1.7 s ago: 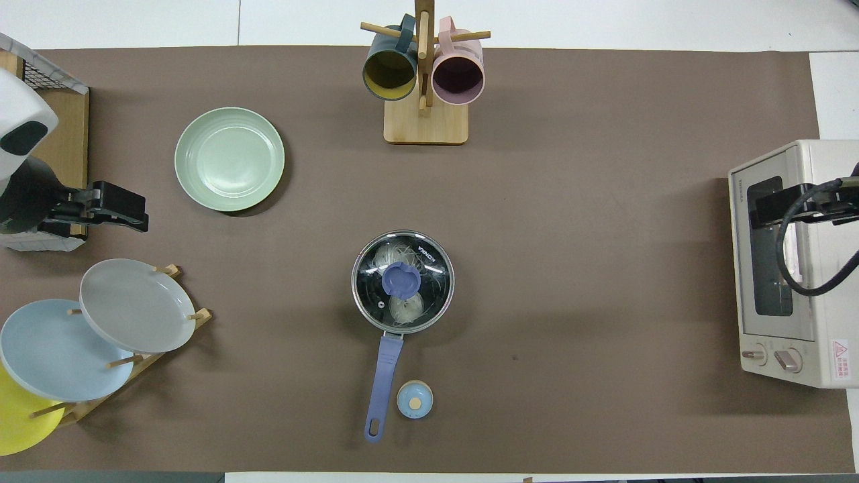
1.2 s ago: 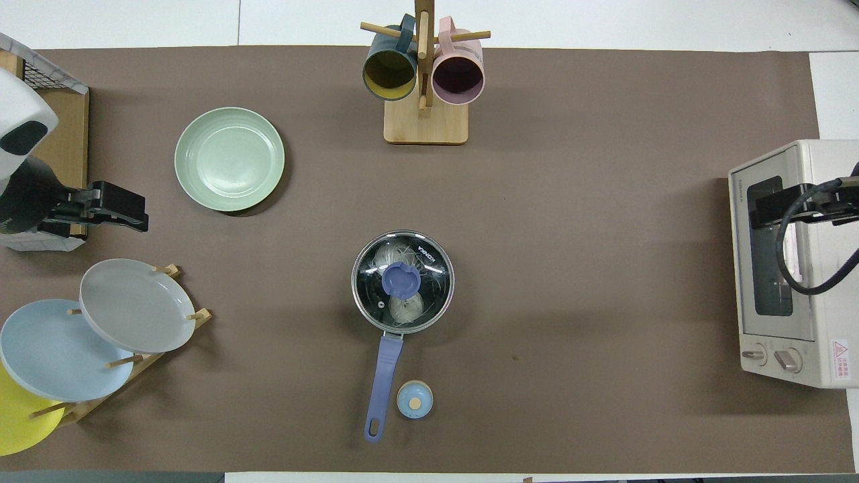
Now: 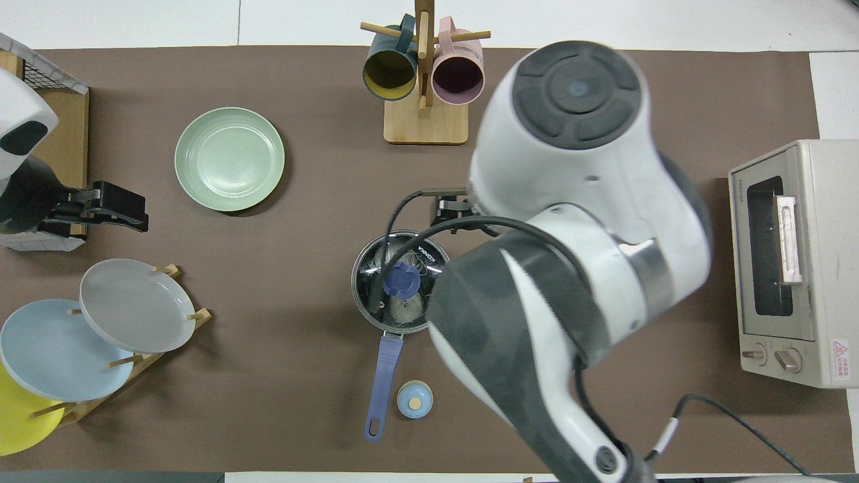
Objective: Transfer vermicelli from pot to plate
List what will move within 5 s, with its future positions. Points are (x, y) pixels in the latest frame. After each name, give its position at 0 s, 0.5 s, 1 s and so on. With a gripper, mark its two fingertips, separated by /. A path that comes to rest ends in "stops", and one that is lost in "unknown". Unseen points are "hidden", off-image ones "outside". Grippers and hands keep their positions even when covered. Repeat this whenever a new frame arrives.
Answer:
glass lid with blue knob: (403, 280) (403, 280) hidden (403, 280) (403, 280) (403, 280) (403, 280) (403, 280) (421, 257) (474, 221) (583, 186)
robot's left gripper: (139, 221)/(64, 227) (139, 221)/(64, 227) (139, 221)/(64, 227) (139, 221)/(64, 228) (139, 221)/(64, 228) (139, 221)/(64, 228) (139, 221)/(64, 228) (139, 220)/(64, 227) (139, 218)/(64, 224) (148, 217)/(74, 222) (326, 237)/(262, 246)
robot's right gripper: (525, 228)/(457, 226) (439, 250)/(379, 246) (436, 271)/(380, 268) (432, 282)/(378, 281) (429, 291)/(377, 291) (422, 296)/(380, 296) (423, 291)/(378, 291) (422, 286)/(380, 285) (419, 280)/(382, 279) (504, 218)/(463, 219) (614, 179)/(575, 186)

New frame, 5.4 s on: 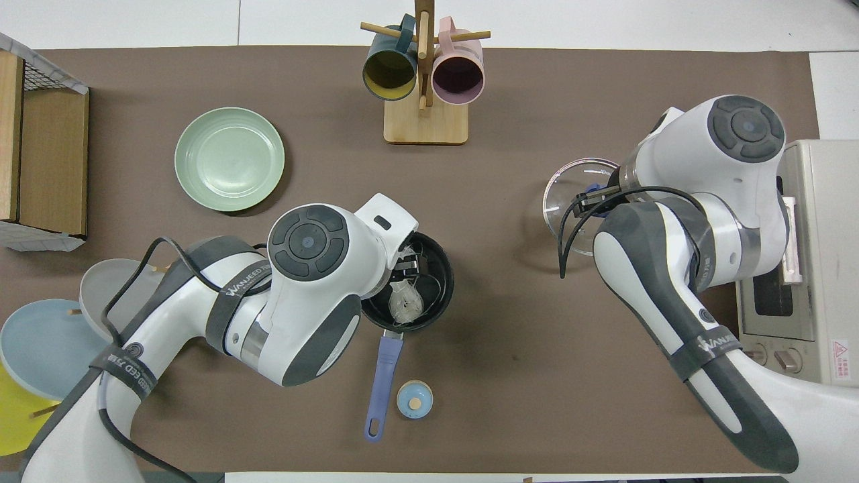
glass lid with blue knob: (592, 207) (592, 217) (592, 227) stops
white vermicelli bundle: (401, 280) (401, 280) (401, 280) (401, 280) (391, 269) (312, 221) (192, 153) (224, 160) stops
robot's left gripper: (407, 270)/(354, 276) (411, 269)/(361, 275) (425, 281)/(377, 286) (413, 281)/(395, 283) (386, 260)/(380, 261) (210, 174)/(203, 176) (180, 143)/(174, 145) (212, 154)/(207, 155) (219, 153)/(200, 155) (169, 155)/(109, 160) (105, 222)/(28, 226)
robot's right gripper: (616, 203)/(581, 211) (614, 219)/(582, 225) (616, 225)/(582, 232) (662, 209)/(609, 219) (772, 220)/(701, 229) (797, 239)/(725, 245) (798, 238)/(725, 244) (807, 230)/(734, 236) (809, 224)/(735, 229) stops

